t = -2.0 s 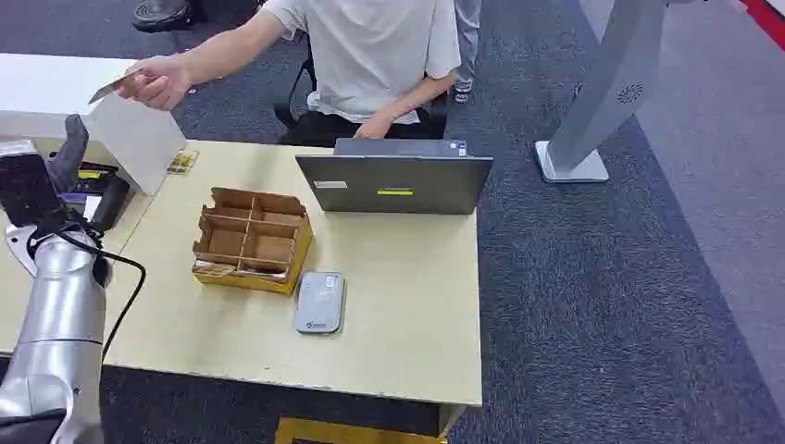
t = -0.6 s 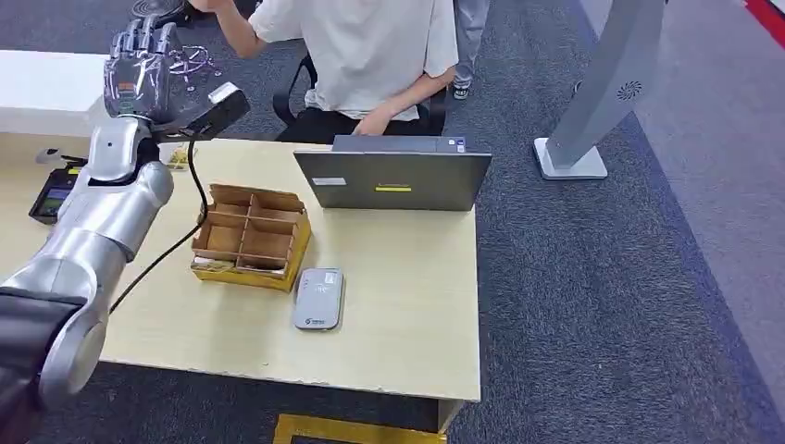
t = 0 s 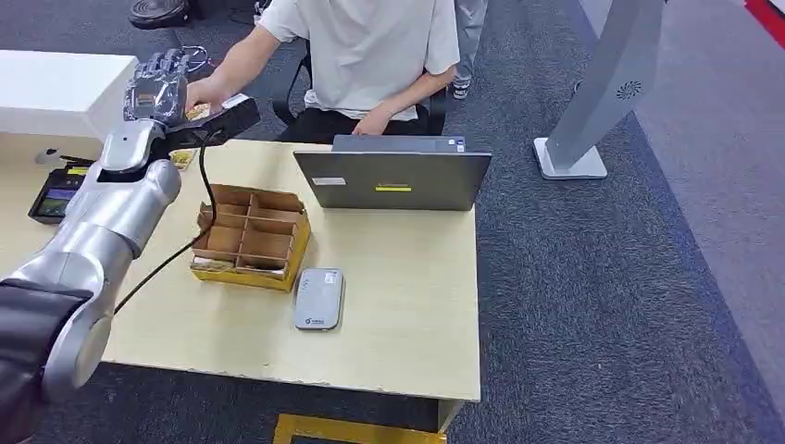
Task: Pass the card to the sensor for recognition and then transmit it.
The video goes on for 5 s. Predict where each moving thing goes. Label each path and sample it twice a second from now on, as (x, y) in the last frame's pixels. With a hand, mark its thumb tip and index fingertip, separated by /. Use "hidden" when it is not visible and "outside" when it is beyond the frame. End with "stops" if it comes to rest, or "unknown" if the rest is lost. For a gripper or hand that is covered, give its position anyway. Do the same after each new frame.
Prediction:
yellow card: (196, 110) (193, 112) (197, 106) (205, 98) (222, 102) (267, 114) (295, 120) (297, 121) (301, 127) (357, 238) (355, 246)
five-fingered robot hand: (206, 113)/(199, 52) (201, 118)/(201, 52) (201, 109)/(201, 64) (204, 98)/(200, 79) (222, 104)/(216, 83) (266, 117)/(257, 96) (292, 123)/(281, 102) (294, 125)/(283, 103) (298, 129)/(288, 108) (359, 243)/(365, 228) (357, 249)/(365, 234)
human hand on the left: (190, 104)/(184, 112) (194, 108)/(190, 117) (201, 105)/(199, 114) (265, 109)/(260, 121) (349, 123)/(341, 136) (358, 112)/(351, 130) stops
human hand on the right: (357, 125)/(351, 137) (357, 125)/(351, 137) (357, 125)/(351, 137) (357, 125)/(351, 137) (354, 119)/(347, 134) (348, 109)/(338, 128) stops

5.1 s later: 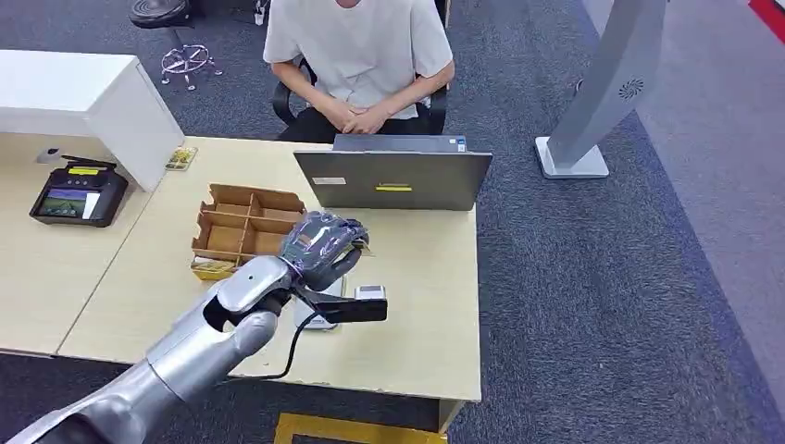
yellow card: (355, 248) (340, 240) (331, 259) (324, 268) (318, 278) (312, 267) (283, 202) (243, 142) (248, 138) (286, 158) (309, 170)
five-fingered robot hand: (357, 250)/(365, 235) (346, 244)/(353, 229) (339, 261)/(346, 248) (330, 271)/(335, 257) (321, 280)/(324, 266) (314, 270)/(316, 256) (285, 207)/(282, 194) (245, 146)/(236, 132) (241, 139)/(233, 116) (261, 143)/(243, 83) (280, 174)/(264, 96)
human hand on the left: (361, 112)/(352, 130) (361, 112)/(352, 130) (361, 112)/(352, 130) (361, 113)/(351, 131) (361, 114)/(351, 131) (342, 129)/(333, 142) (337, 131)/(329, 144) (335, 131)/(327, 143) (330, 128)/(321, 141) (322, 126)/(314, 143) (322, 122)/(315, 139)
human hand on the right: (350, 109)/(341, 129) (350, 109)/(341, 129) (351, 110)/(342, 130) (351, 113)/(343, 131) (352, 115)/(343, 132) (328, 113)/(327, 128) (285, 111)/(272, 131) (256, 120)/(248, 146) (254, 129)/(248, 138) (289, 133)/(281, 139) (313, 129)/(305, 135)

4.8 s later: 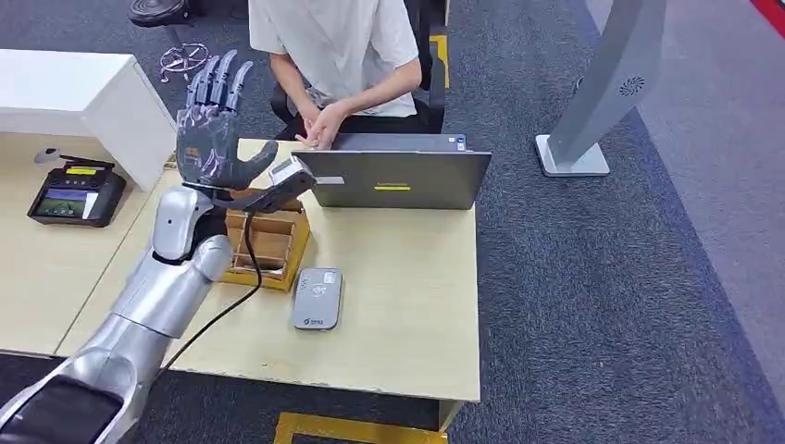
five-fingered robot hand: (273, 145)/(249, 63) (289, 217)/(286, 147) (294, 260)/(305, 194) (289, 272)/(303, 208) (282, 278)/(295, 216) (279, 284)/(291, 223) (278, 287)/(290, 227) (274, 290)/(284, 228) (271, 291)/(281, 228) (267, 290)/(275, 227) (261, 290)/(267, 227)
human hand on the left: (318, 125)/(309, 144) (327, 116)/(325, 133) (326, 117)/(321, 135) (321, 116)/(315, 136) (317, 109)/(316, 131) (314, 101)/(317, 123) (310, 99)/(314, 121) (309, 109)/(309, 131) stops
human hand on the right: (310, 135)/(300, 140) (316, 119)/(312, 128) (312, 122)/(311, 133) (303, 124)/(303, 136) (296, 117)/(298, 130) (294, 106)/(295, 120) (290, 104)/(292, 117) (287, 114)/(291, 128) stops

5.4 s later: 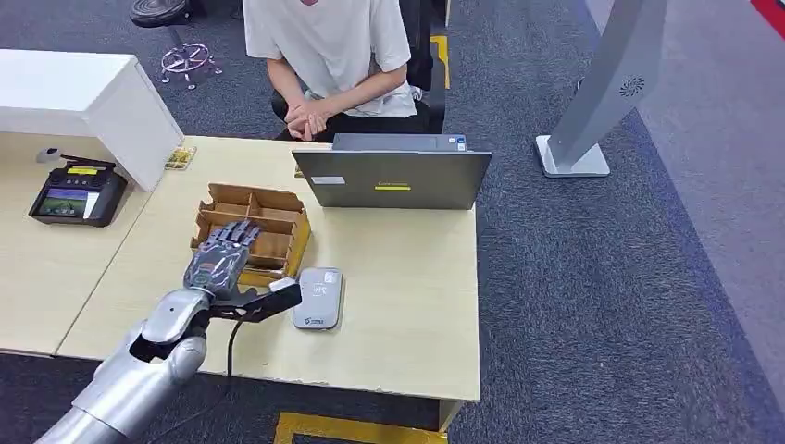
five-fingered robot hand: (255, 291)/(259, 228) (249, 292)/(253, 229) (248, 292)/(251, 229) (258, 285)/(261, 223) (265, 281)/(268, 220) (266, 281)/(270, 220) (263, 280)/(266, 220) (260, 280)/(262, 221) (260, 274)/(262, 231) (262, 268)/(263, 243) (259, 262)/(261, 244)
human hand on the right: (287, 118)/(292, 134) (287, 119)/(292, 135) (287, 119)/(292, 135) (287, 119)/(292, 135) (286, 119)/(292, 135) (287, 119)/(292, 135) (287, 119)/(292, 135) (287, 119)/(292, 135) (287, 119)/(292, 135) (287, 119)/(292, 135) (271, 141)/(278, 154)

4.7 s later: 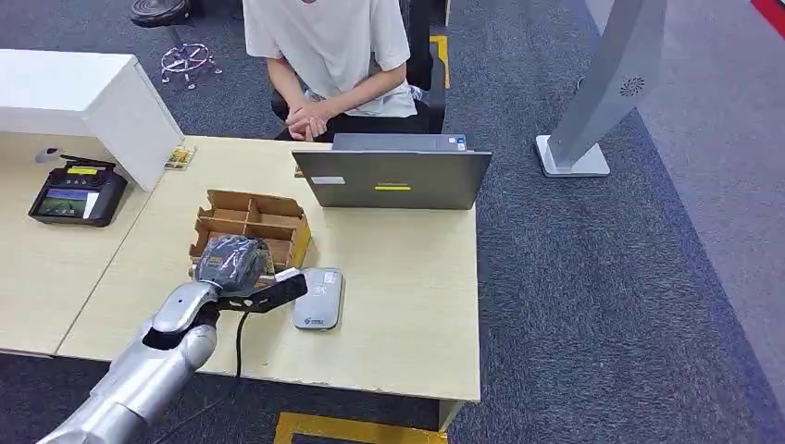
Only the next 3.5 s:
yellow card: (255, 262) (251, 259) (247, 256) (245, 252) (223, 143) (199, 65) (201, 56) (240, 147)
five-fingered robot hand: (263, 265)/(264, 248) (256, 260)/(259, 241) (250, 256)/(254, 234) (246, 251)/(250, 228) (223, 143)/(221, 114) (199, 69)/(199, 37) (200, 61)/(201, 29) (221, 66)/(178, 0)
human hand on the left: (310, 114)/(308, 137) (310, 116)/(306, 135) (309, 117)/(303, 133) (311, 119)/(304, 133) (317, 125)/(309, 138) stops
human hand on the right: (287, 119)/(292, 135) (260, 156)/(269, 167) (232, 193)/(245, 200) (235, 197)/(247, 203) (233, 134)/(233, 143) (208, 70)/(205, 85) (210, 63)/(206, 78) (247, 140)/(243, 150)

